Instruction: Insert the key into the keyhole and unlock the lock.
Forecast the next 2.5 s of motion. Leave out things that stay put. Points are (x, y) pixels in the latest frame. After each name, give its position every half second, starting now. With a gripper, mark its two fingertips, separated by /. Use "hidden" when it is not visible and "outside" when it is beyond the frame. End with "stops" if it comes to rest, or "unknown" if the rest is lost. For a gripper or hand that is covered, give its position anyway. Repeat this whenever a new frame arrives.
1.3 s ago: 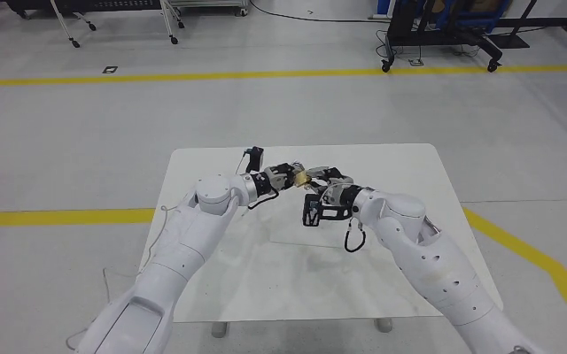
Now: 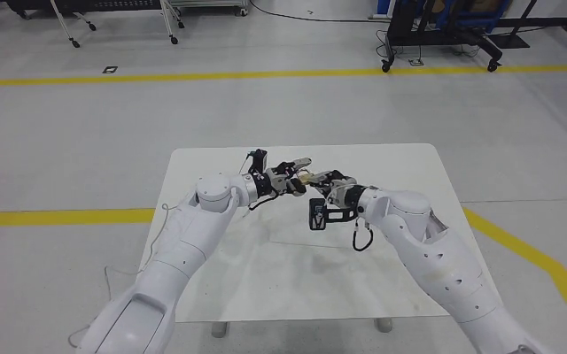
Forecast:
brass padlock: (305, 177) (321, 197) (319, 219) (327, 228) stops
small metal key: (315, 184) hidden hidden (339, 237) (340, 234) (341, 230)
robot's left gripper: (303, 186)/(308, 157) (301, 182)/(305, 152) (295, 181)/(298, 145) (296, 182)/(299, 145) (293, 180)/(296, 143) (292, 173)/(294, 138)
robot's right gripper: (312, 179)/(312, 178) (327, 194)/(327, 193) (321, 225)/(320, 223) (326, 233)/(324, 211) (338, 210)/(343, 169) (339, 209)/(347, 160)

